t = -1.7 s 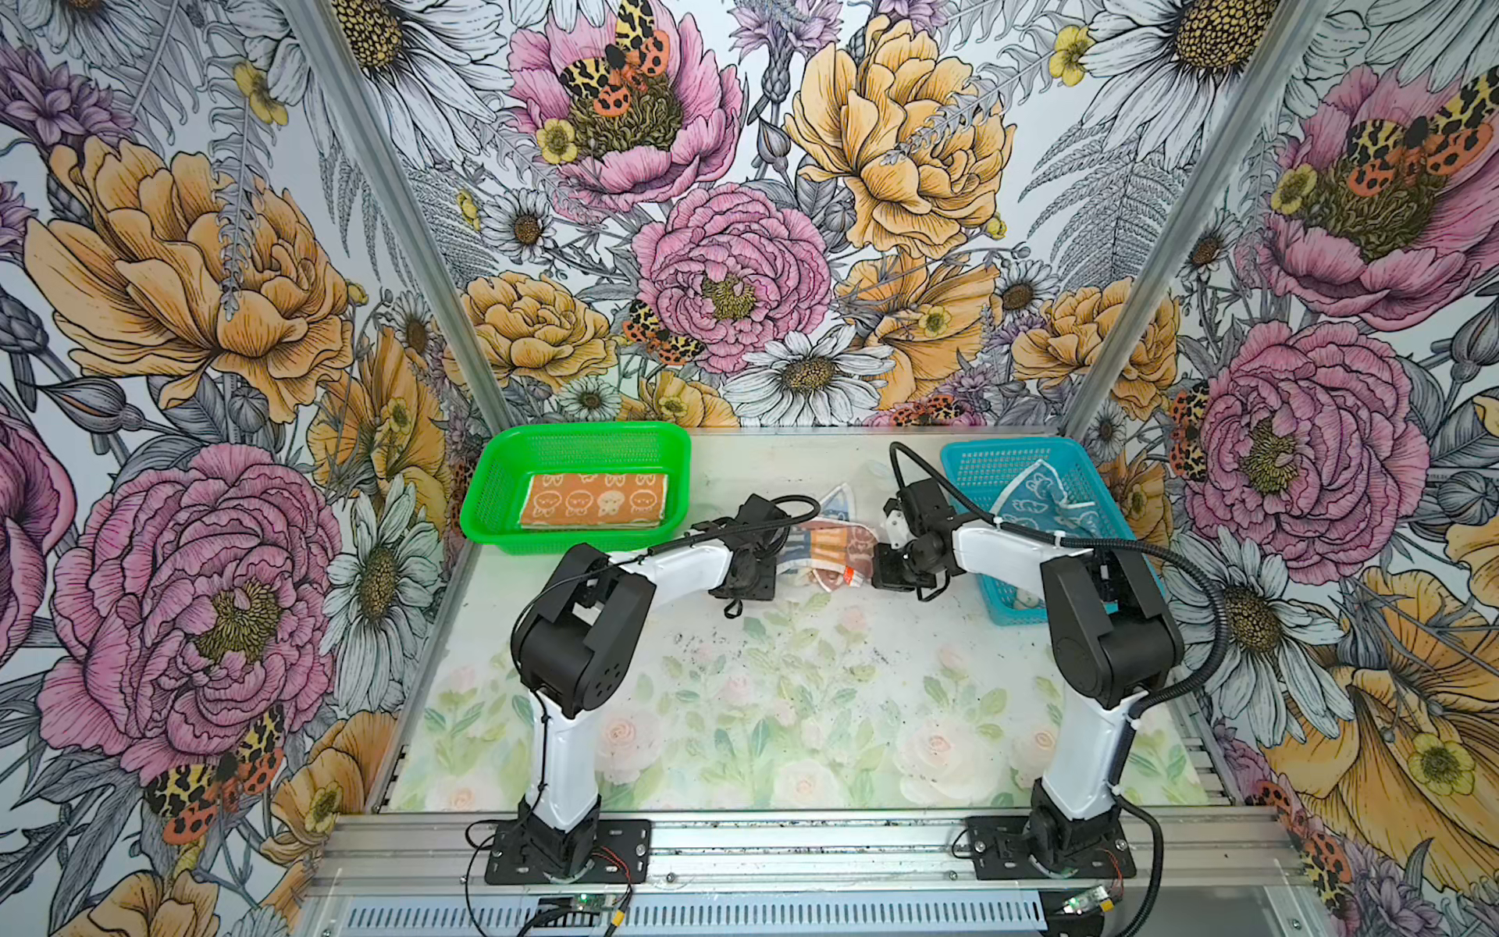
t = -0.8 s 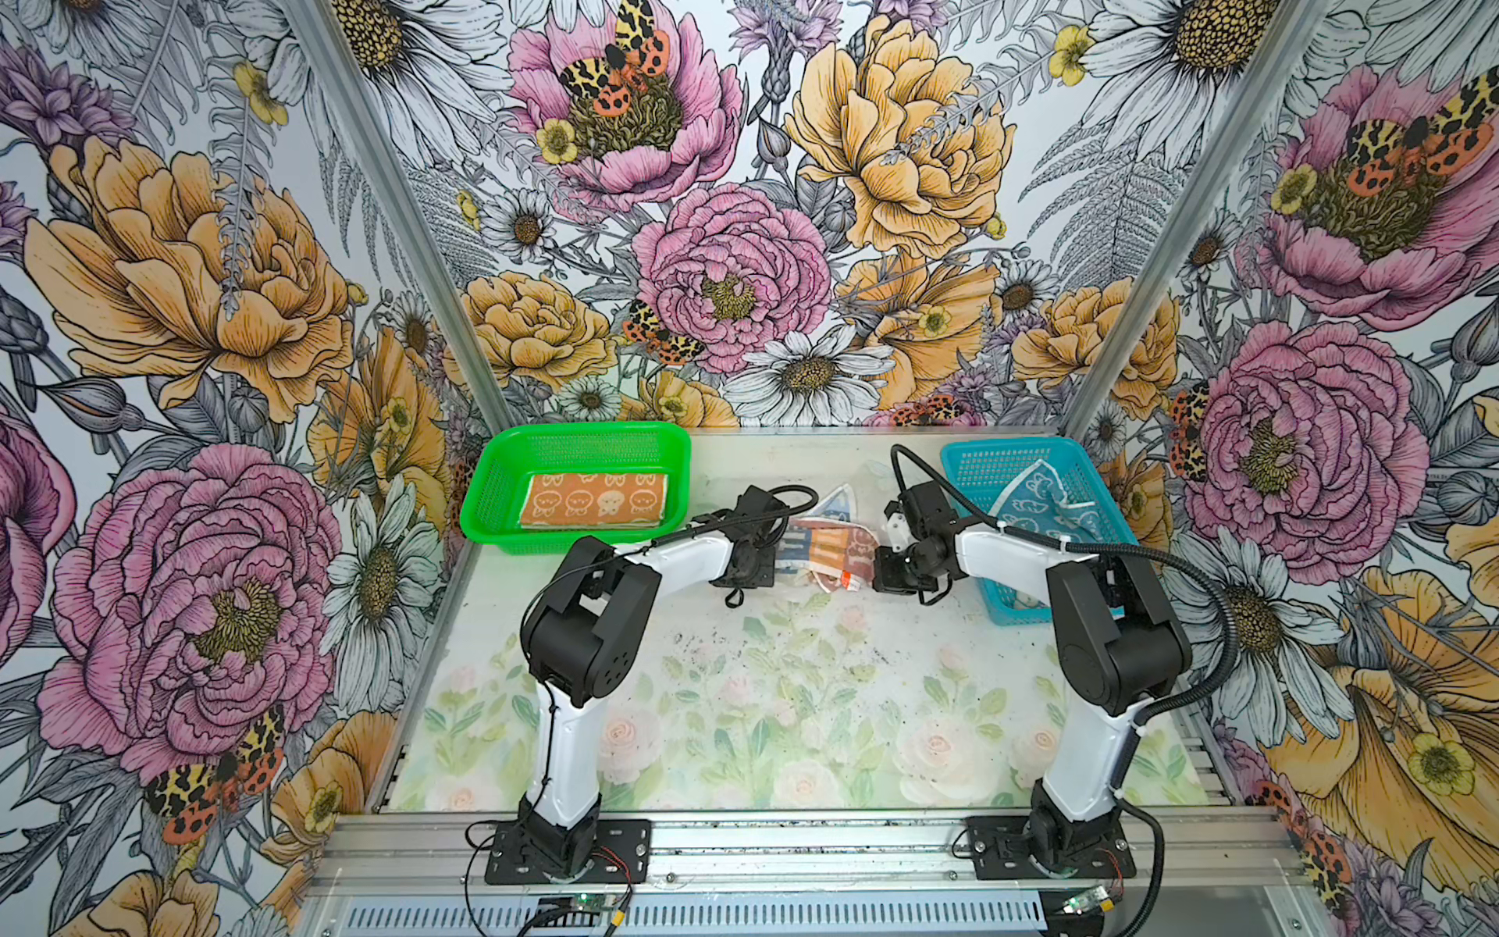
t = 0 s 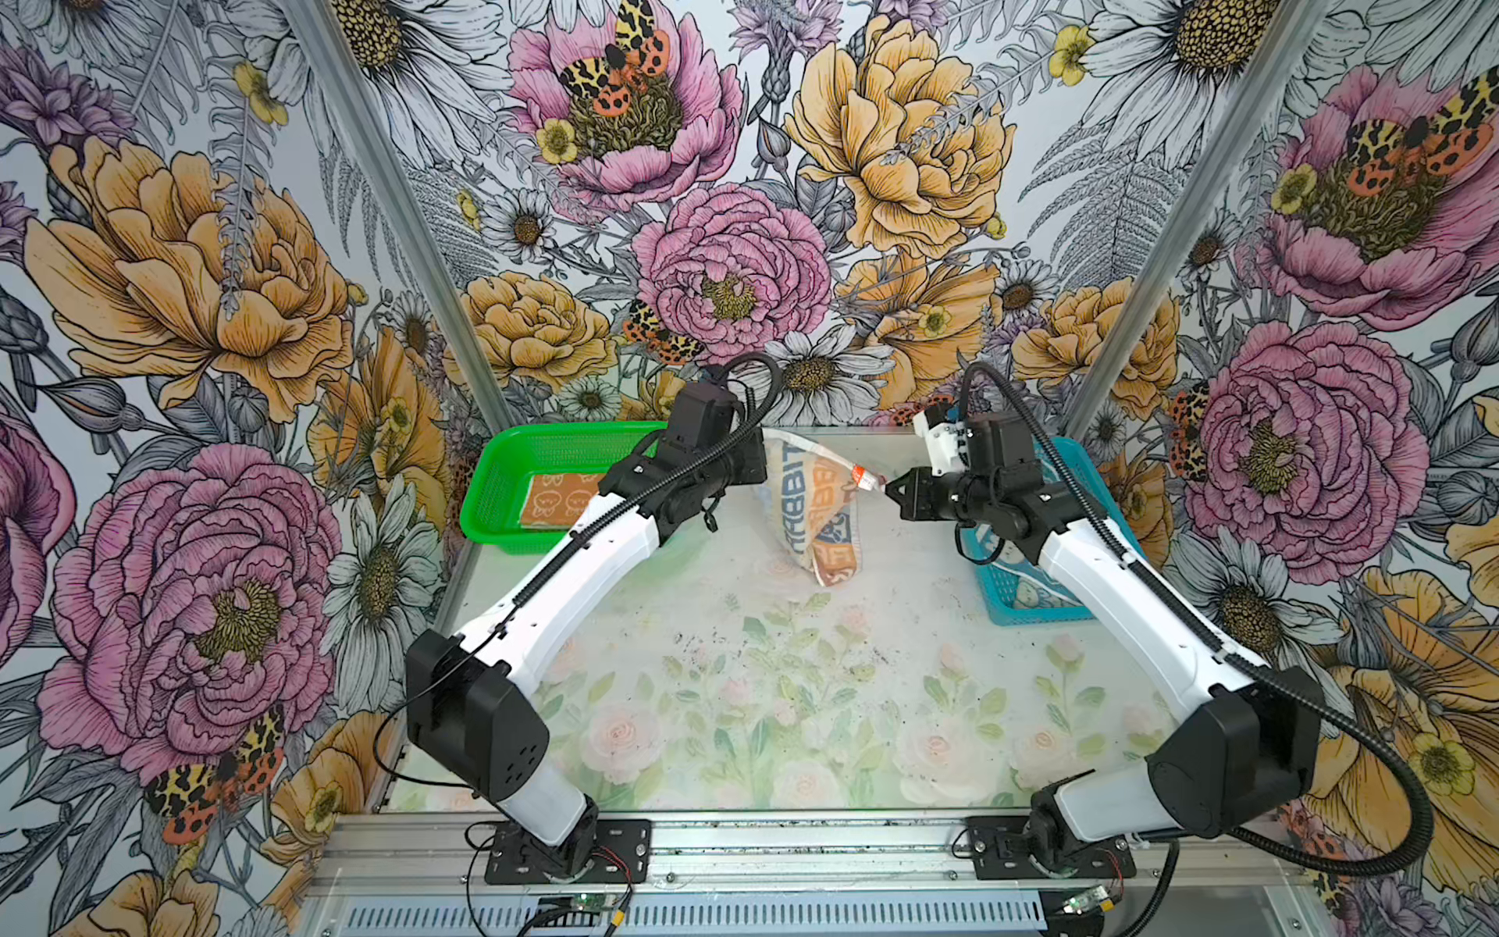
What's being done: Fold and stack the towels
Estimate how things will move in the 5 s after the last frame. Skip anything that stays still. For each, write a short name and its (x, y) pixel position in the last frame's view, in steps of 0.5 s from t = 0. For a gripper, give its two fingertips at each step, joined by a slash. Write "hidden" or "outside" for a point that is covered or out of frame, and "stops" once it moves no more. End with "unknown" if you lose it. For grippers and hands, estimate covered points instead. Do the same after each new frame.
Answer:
striped RABBIT towel: (817, 504) (827, 504) (822, 567) (799, 570) (796, 559) (799, 564) (799, 576) (799, 588) stops
left gripper: (766, 436)/(764, 429) (733, 423)/(728, 416) (719, 433)/(716, 426) (734, 435)/(732, 428) (744, 459)/(742, 452) (741, 523)/(740, 516) (735, 590)/(735, 583) (733, 632)/(733, 625) (733, 610)/(739, 600) (733, 583)/(747, 569) (743, 551)/(766, 534)
right gripper: (883, 485)/(885, 492) (944, 446)/(946, 453) (959, 446)/(961, 453) (905, 436)/(907, 443) (878, 467)/(881, 474) (872, 528)/(875, 535) (870, 594)/(873, 601) (868, 647)/(870, 654) (856, 626)/(869, 635) (843, 600)/(869, 613) (838, 536)/(871, 554)

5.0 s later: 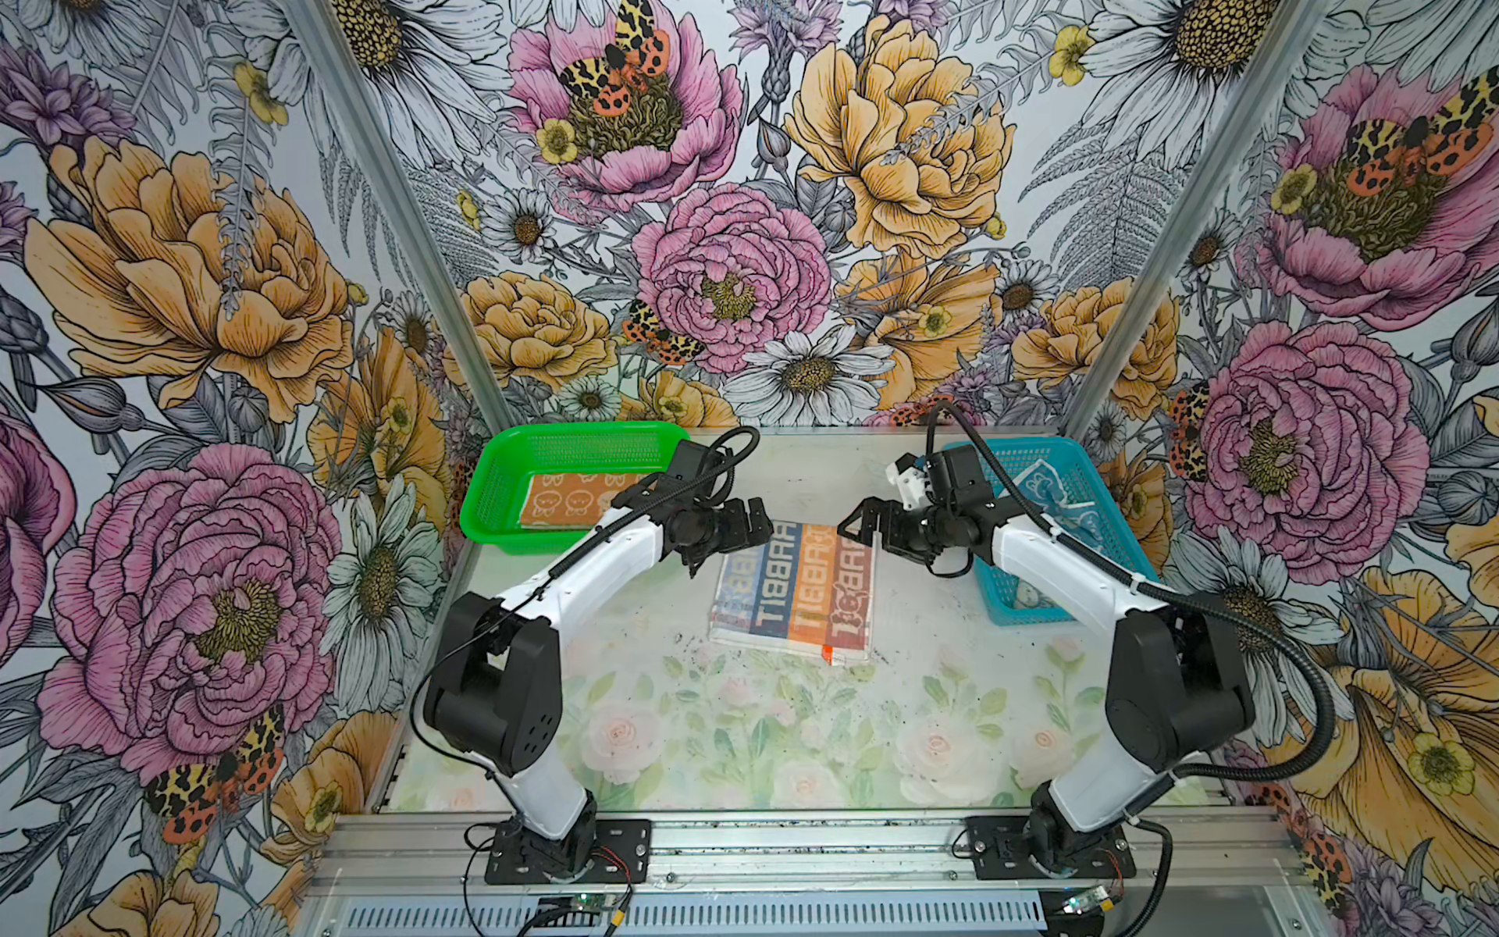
striped RABBIT towel: (794, 588) (794, 588) (794, 588) (794, 588) (794, 588) (794, 588) (794, 588) (796, 588) (820, 594) stops
left gripper: (745, 548)/(768, 532) (766, 513)/(789, 497) (766, 523)/(787, 511) (779, 523)/(802, 513) (788, 585)/(811, 578) (807, 606)/(829, 602) (822, 614)/(846, 612) (824, 616)/(848, 613) (859, 624)/(884, 622) (799, 569)/(822, 562) (752, 544)/(773, 536)
right gripper: (839, 527)/(871, 546) (813, 525)/(852, 546) (829, 516)/(869, 535) (841, 500)/(879, 519) (846, 507)/(883, 524) (851, 522)/(885, 538) (857, 524)/(883, 537) (865, 530)/(883, 538) stops

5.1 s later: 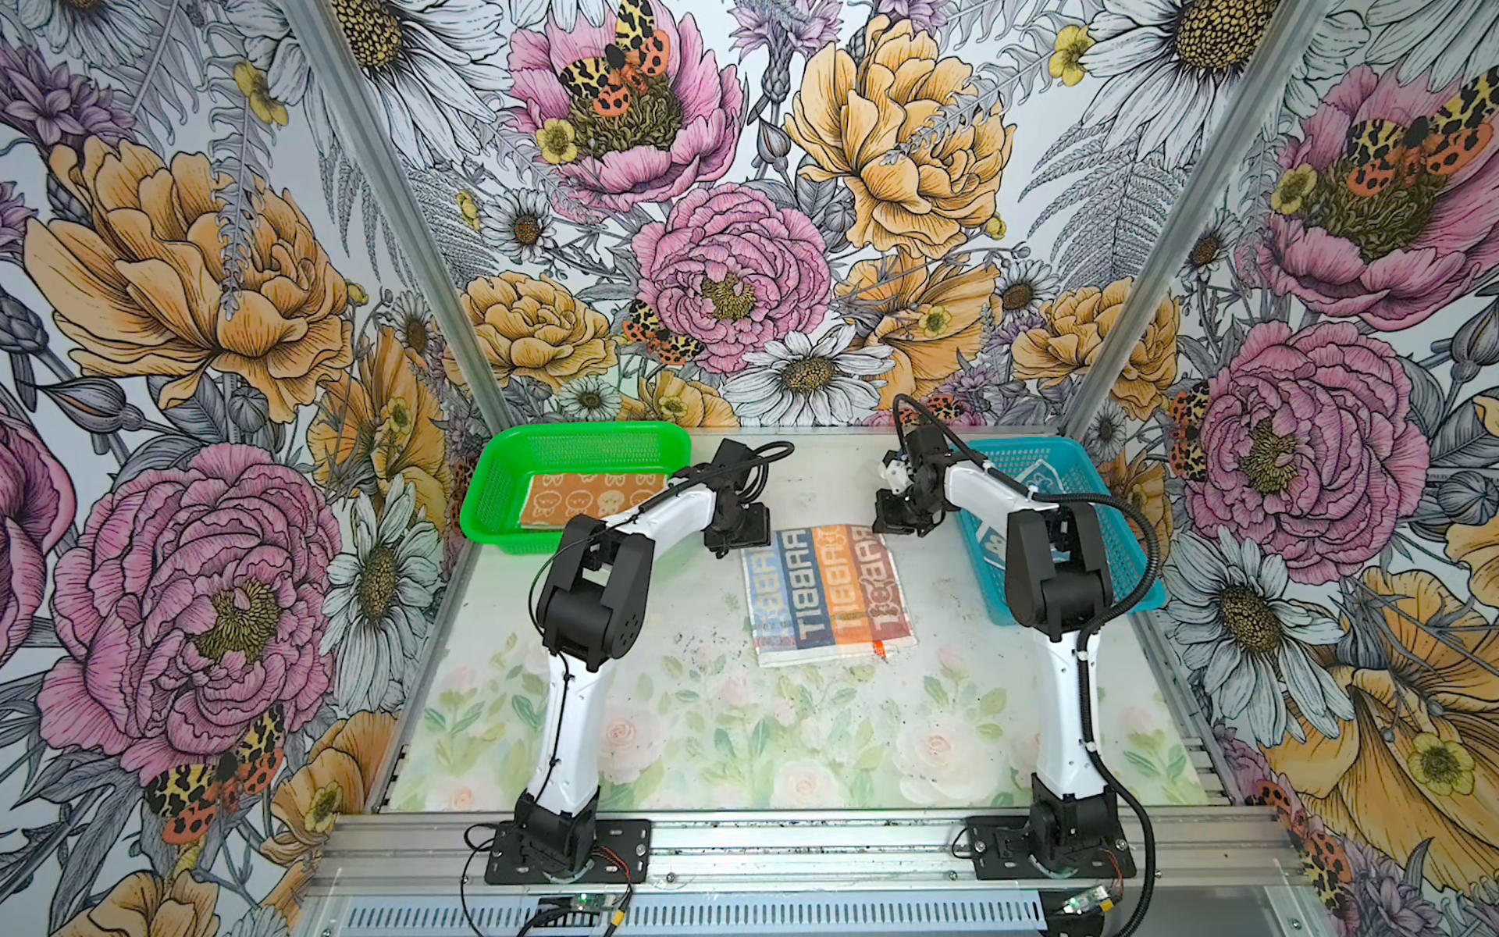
left gripper: (749, 548)/(771, 541) (744, 541)/(757, 536) (748, 541)/(757, 536) (749, 541)/(757, 536) (750, 539)/(757, 534) (752, 533)/(759, 529) (752, 528)/(757, 523) (751, 544)/(756, 540) (750, 575)/(755, 570) (751, 594)/(756, 590) (753, 605)/(760, 599)
right gripper: (874, 525)/(878, 532) (874, 527)/(878, 532) (874, 527)/(878, 532) (874, 527)/(878, 532) (875, 526)/(880, 530) (879, 522)/(884, 526) (888, 523)/(892, 528) (897, 554)/(900, 559) (900, 590)/(902, 597) (901, 605)/(904, 612) (898, 612)/(905, 620)

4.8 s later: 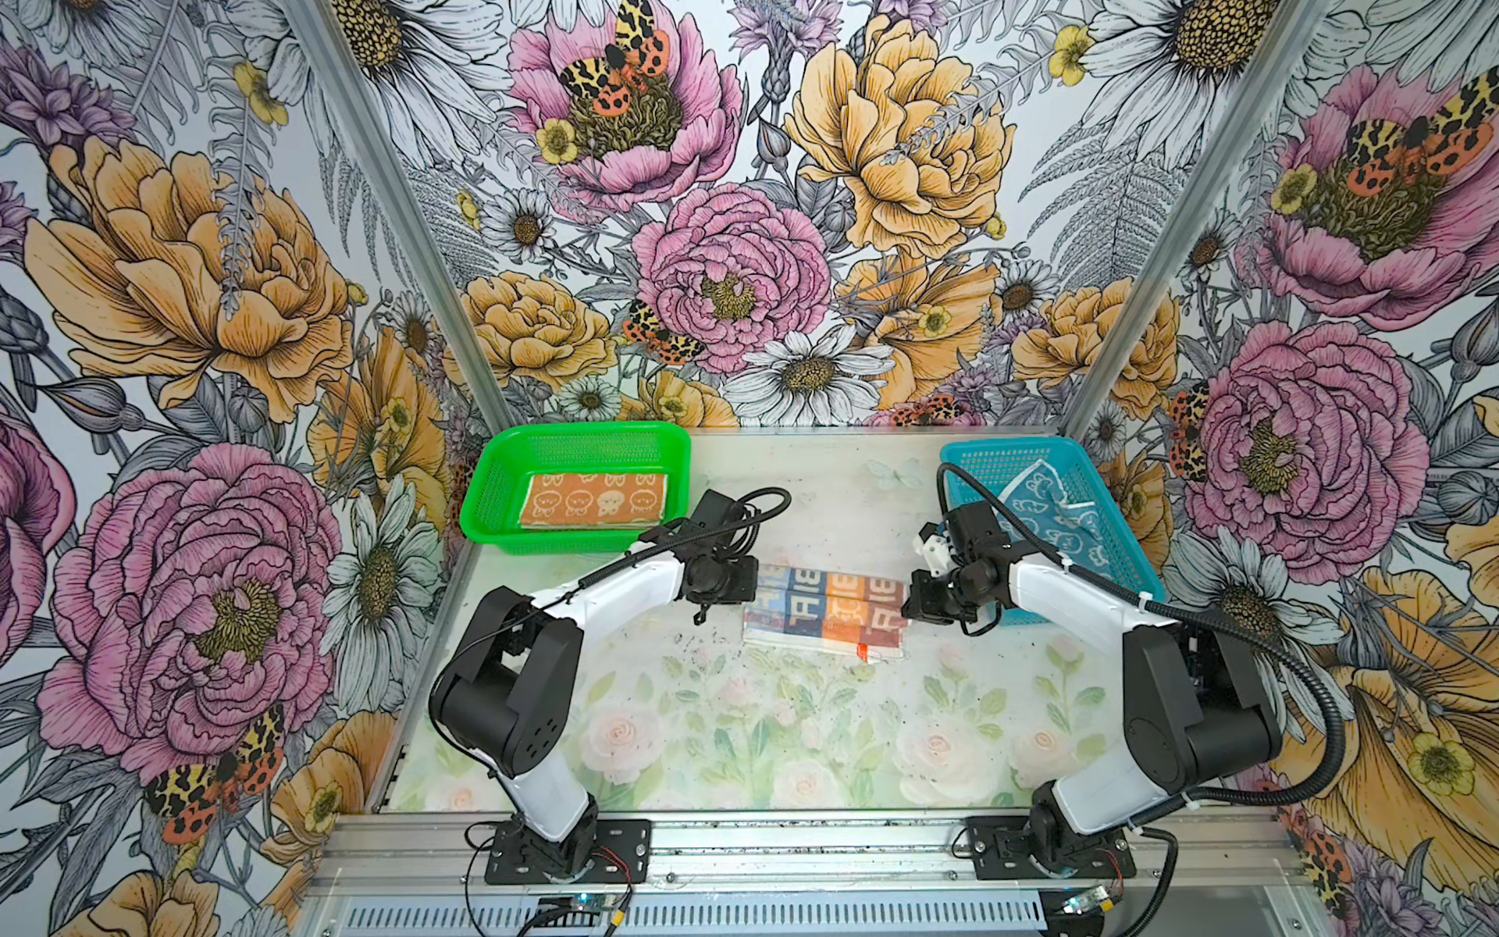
striped RABBIT towel: (822, 609) (823, 612) (824, 614) (824, 616) (824, 616) (824, 616) (824, 616) (809, 597) (752, 528) (690, 482) (660, 472)
left gripper: (752, 602)/(757, 597) (756, 609)/(766, 603) (762, 616)/(779, 607) (781, 628)/(807, 611) (778, 605)/(805, 587) (761, 597)/(793, 582) (747, 615)/(783, 605) (745, 587)/(765, 581) (713, 508)/(725, 505) (654, 476)/(666, 474) (615, 473)/(627, 471)
right gripper: (902, 609)/(904, 616) (893, 616)/(907, 625) (880, 622)/(905, 635) (851, 629)/(889, 647) (859, 609)/(895, 627) (868, 601)/(901, 617) (863, 614)/(895, 626) (847, 595)/(881, 610) (817, 539)/(852, 555) (772, 487)/(808, 505) (734, 485)/(769, 504)

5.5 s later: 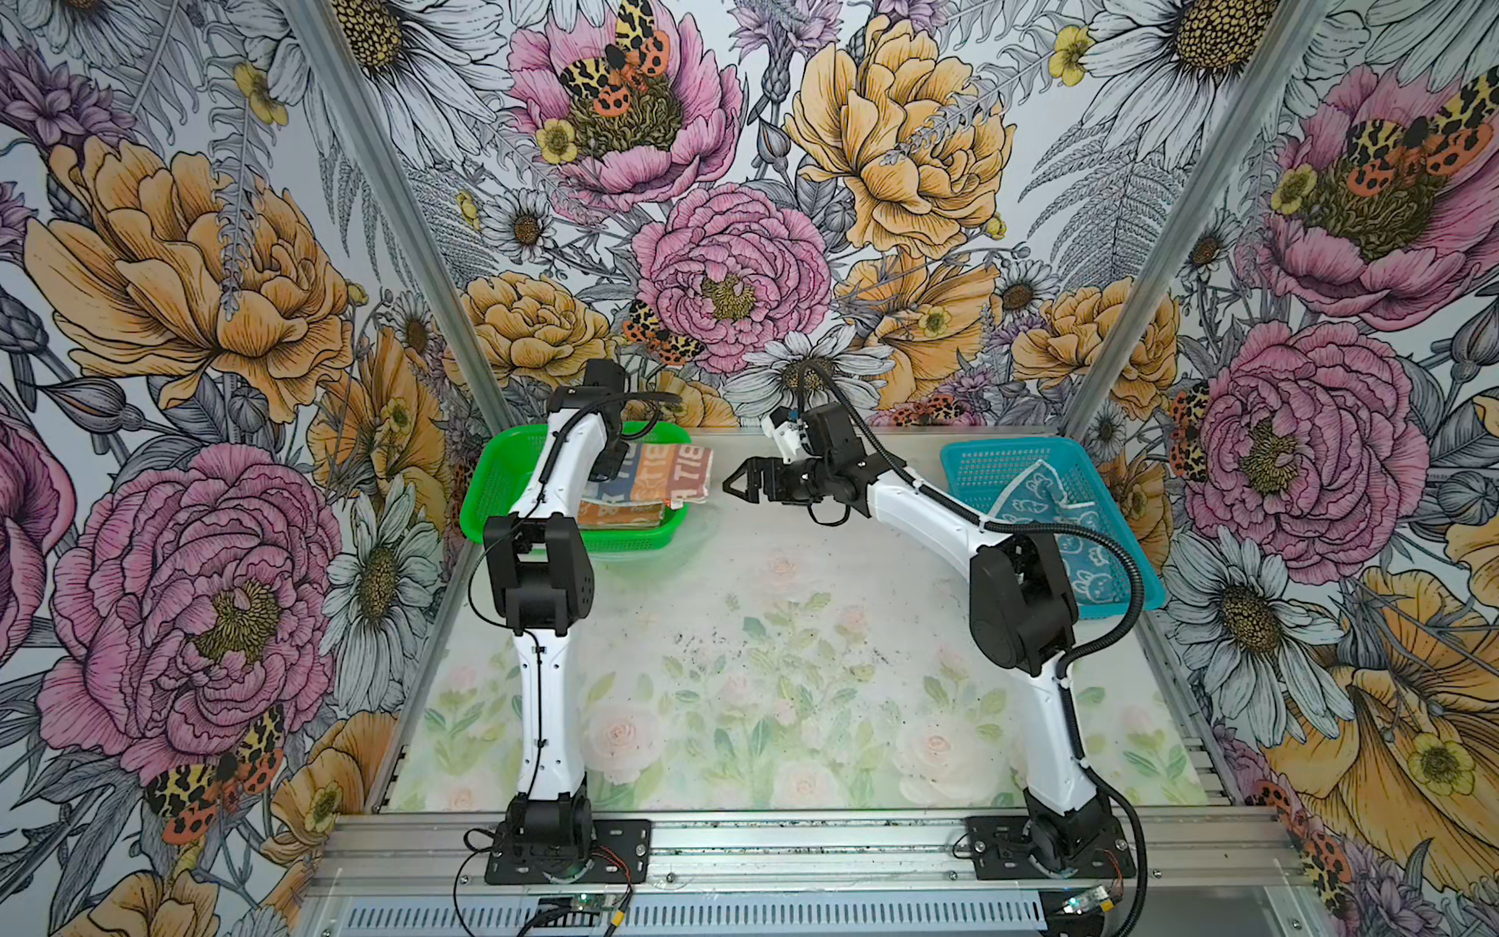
striped RABBIT towel: (644, 473) (614, 494) (611, 494) (602, 494) stops
blue patterned towel: (1047, 536) (1047, 536) (1047, 536) (1047, 536) (1047, 536) (1047, 536) (1047, 536) (1047, 536) (1047, 541) (1045, 539) (933, 463)
left gripper: (597, 478)/(609, 476) (578, 485)/(590, 483) (576, 485)/(588, 483) (566, 485)/(578, 483) (557, 497)/(583, 497) (578, 452)/(614, 447) (810, 454)/(831, 459) (883, 499)/(906, 508) (883, 499)/(904, 508) (883, 499)/(904, 506) (815, 460)/(838, 463)
right gripper: (721, 485)/(759, 504) (717, 490)/(752, 506) (717, 490)/(752, 506) (717, 490)/(752, 506) (717, 492)/(752, 508) (775, 473)/(803, 492) (984, 478)/(1021, 501) (1009, 543)/(1049, 574) (1012, 565)/(1042, 579) (1021, 555)/(1031, 562) (939, 460)/(945, 467)

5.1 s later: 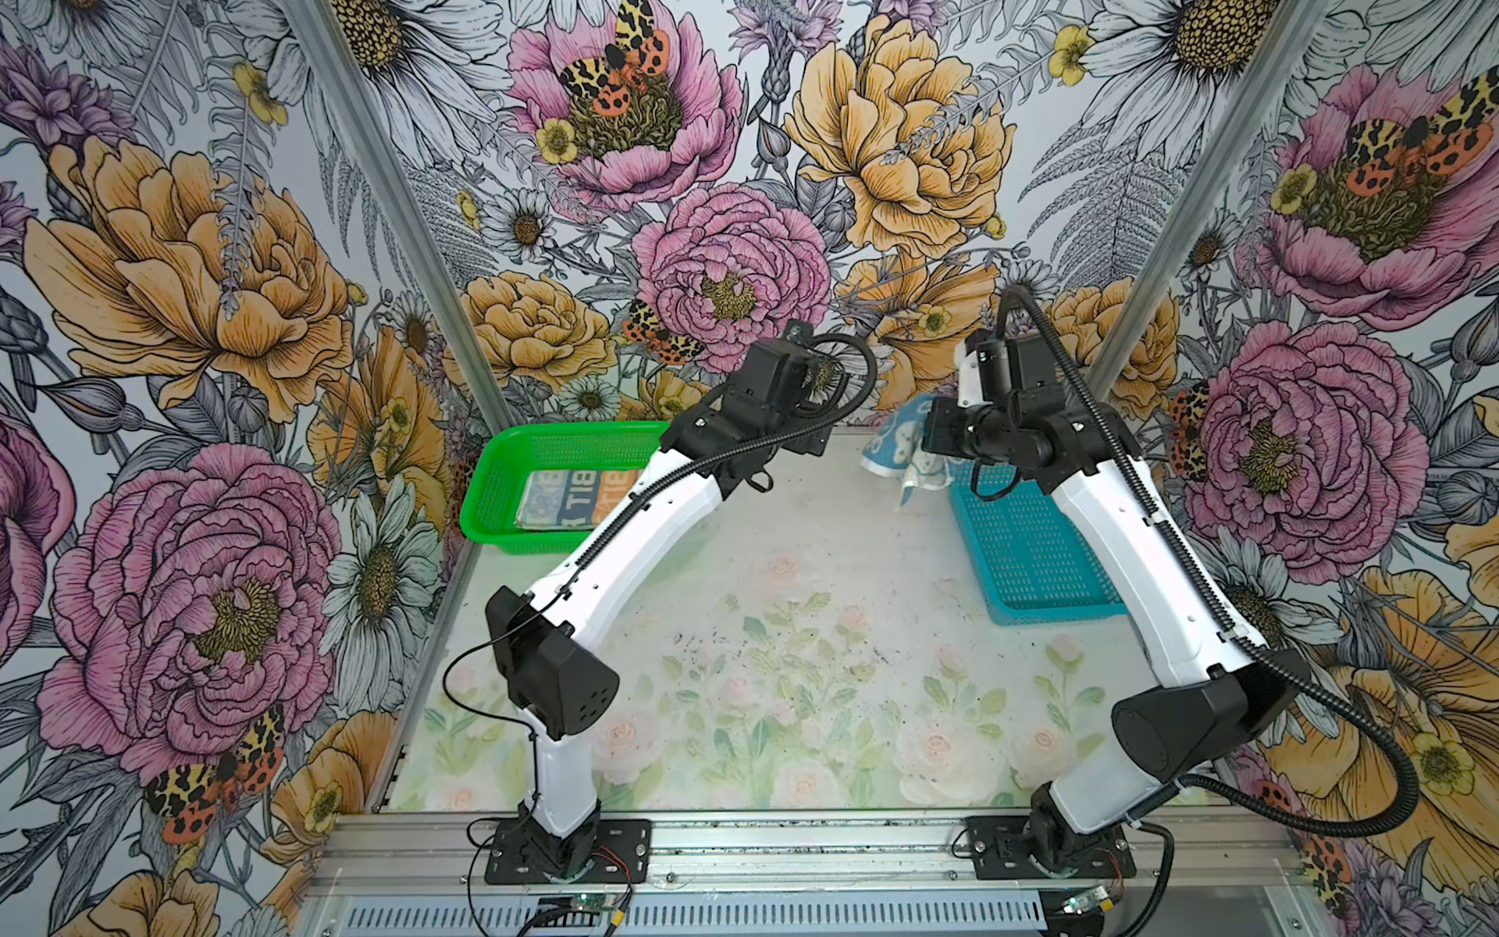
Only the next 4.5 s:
blue patterned towel: (911, 447) (813, 566) stops
left gripper: (801, 452)/(824, 454) (728, 508)/(749, 506) (728, 578)/(749, 573) (726, 593)/(747, 588) (728, 596)/(749, 591) (727, 604)/(748, 599) (721, 608)/(741, 603) (718, 602)/(733, 597) stops
right gripper: (923, 440)/(928, 447) (853, 525)/(873, 536) (823, 590)/(848, 601) (808, 583)/(830, 596) (820, 590)/(835, 600) (829, 591)/(839, 598) (831, 584)/(840, 591) (833, 581)/(839, 588) stops

